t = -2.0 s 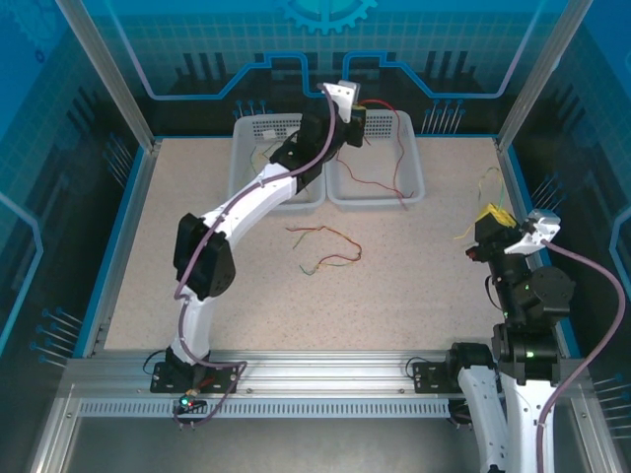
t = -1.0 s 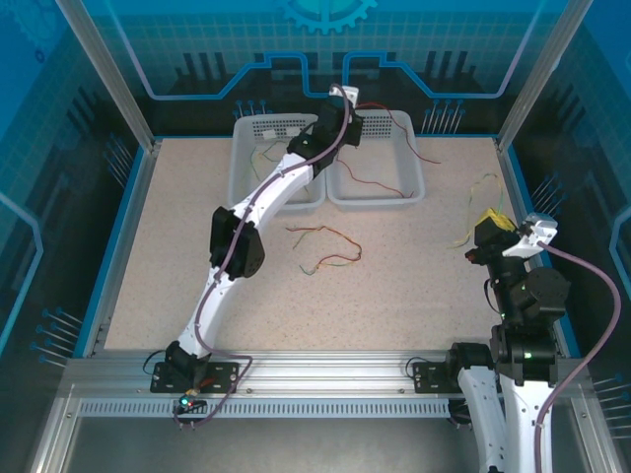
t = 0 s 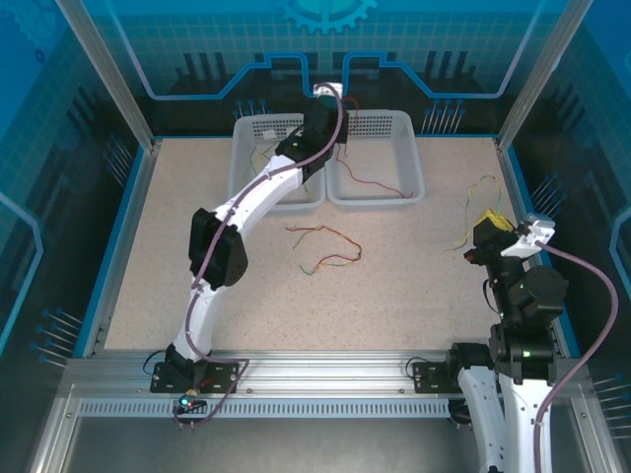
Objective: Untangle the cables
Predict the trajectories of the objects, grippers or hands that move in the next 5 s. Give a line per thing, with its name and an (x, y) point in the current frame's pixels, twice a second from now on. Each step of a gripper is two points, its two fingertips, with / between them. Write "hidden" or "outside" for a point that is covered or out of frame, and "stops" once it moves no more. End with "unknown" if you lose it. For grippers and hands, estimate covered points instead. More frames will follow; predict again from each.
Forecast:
red cable: (348, 121) (382, 152) (382, 172) (375, 184) stops
yellow-green cable: (477, 207) (478, 209) (468, 209) (452, 204) (366, 186) (304, 155) (287, 155) (282, 161) stops
robot's left gripper: (329, 114)/(329, 114) (354, 151)/(355, 151) (346, 160)/(367, 162) (352, 115)/(372, 119) (301, 174)/(326, 181) (230, 240)/(257, 239) (231, 248)/(260, 246) (233, 249)/(262, 247) (255, 234)/(285, 237) (285, 234)/(311, 239) (294, 261)/(317, 266)
robot's right gripper: (488, 211)/(488, 211) (486, 212)/(486, 212) (483, 212)/(483, 212) (466, 208)/(466, 208) (377, 181)/(377, 181) (310, 142)/(311, 142) (292, 130)/(292, 130) (276, 158)/(294, 151) (312, 163)/(340, 149) (361, 231)/(379, 224) (354, 238)/(371, 232)

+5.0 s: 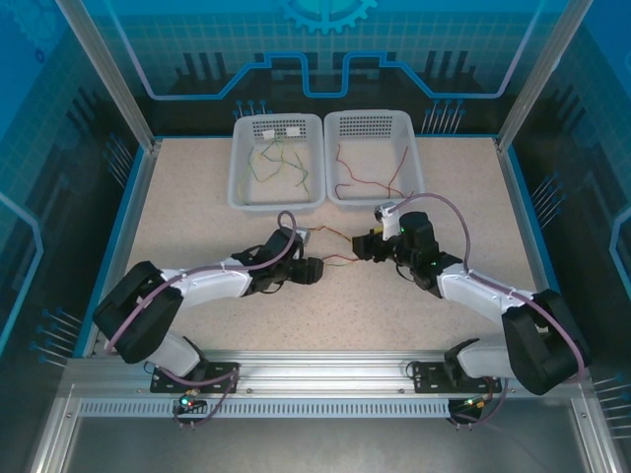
red cable: (332, 245) (329, 245) (328, 245) (329, 256) (329, 261) (328, 241) (327, 220) (335, 201) (372, 189) (392, 198) (413, 206)
yellow-green cable: (329, 249) (327, 248) (323, 247) (324, 259) (324, 264) (321, 246) (318, 227) (320, 209) (335, 200) (322, 202) (310, 205)
robot's left gripper: (294, 263)/(317, 267) (303, 272)/(305, 272) (296, 256)/(298, 256) (291, 267)/(292, 268) (294, 287)/(295, 288) (294, 283)/(295, 283) (288, 262)/(289, 263) (280, 222)/(281, 222) (272, 220)/(273, 220) (251, 214)/(252, 214) (229, 206)/(231, 206)
robot's right gripper: (353, 238)/(370, 232) (349, 228)/(366, 221) (337, 239)/(351, 222) (324, 253)/(334, 237) (319, 264)/(330, 255) (320, 283)/(330, 272) (318, 263)/(318, 263) (333, 210)/(333, 210) (381, 205)/(381, 205) (411, 200)/(411, 200) (443, 200)/(443, 200)

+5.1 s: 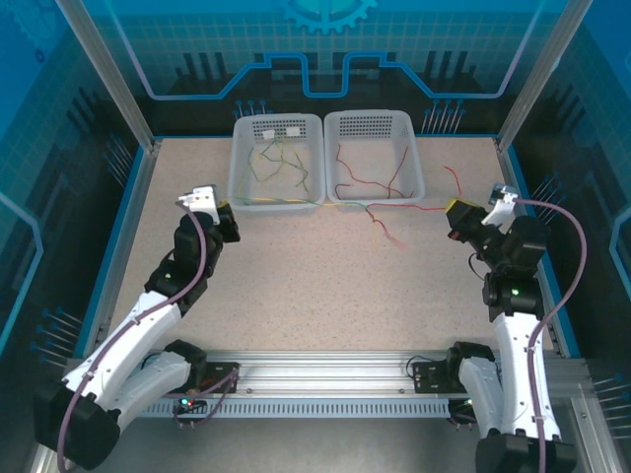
red cable: (417, 208) (473, 200) (472, 205) (402, 173) (386, 134) (374, 165) (371, 163) (368, 162) stops
yellow-green cable: (308, 205) (258, 185) (246, 191) (307, 214) (323, 230) (325, 225) (295, 178) (265, 131) (250, 111) (259, 131) (268, 152)
robot's left gripper: (221, 204)/(222, 204) (189, 209)/(190, 209) (182, 214)/(184, 213) (237, 194)/(238, 194) (247, 204)/(248, 205) (260, 211)/(261, 211) (262, 186)/(263, 186) (208, 129)/(209, 129) (193, 113)/(195, 112) (197, 141)/(198, 141) (264, 168)/(265, 168)
robot's right gripper: (453, 199)/(453, 199) (490, 202)/(490, 202) (491, 201)/(491, 201) (416, 160)/(416, 160) (394, 113)/(394, 113) (378, 131)/(403, 136) (389, 182)/(423, 172) (392, 214)/(425, 202) (393, 214)/(427, 202) (389, 215)/(421, 203) (388, 217)/(420, 204)

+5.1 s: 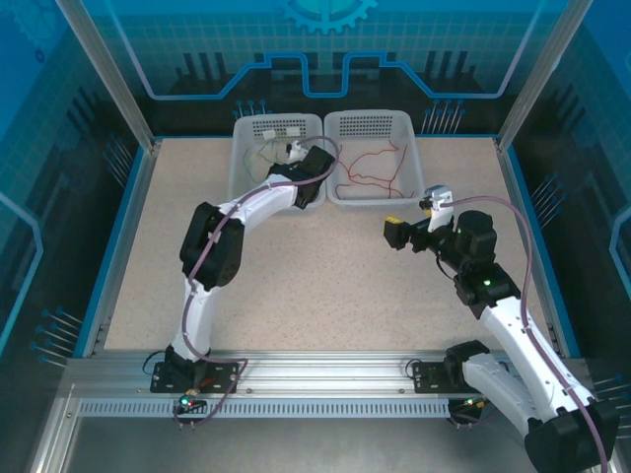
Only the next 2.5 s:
yellow-green cable: (270, 156) (290, 169) (296, 172) stops
robot's left gripper: (270, 175)/(271, 175) (274, 176)/(275, 176) (259, 164)/(290, 172) (230, 161)/(270, 164) (205, 227)/(243, 229) (197, 237)/(231, 234)
robot's right gripper: (388, 217)/(420, 204) (388, 220)/(421, 208) (390, 221)/(424, 208) (394, 216)/(429, 204) (413, 226)/(451, 221) (412, 229)/(448, 223)

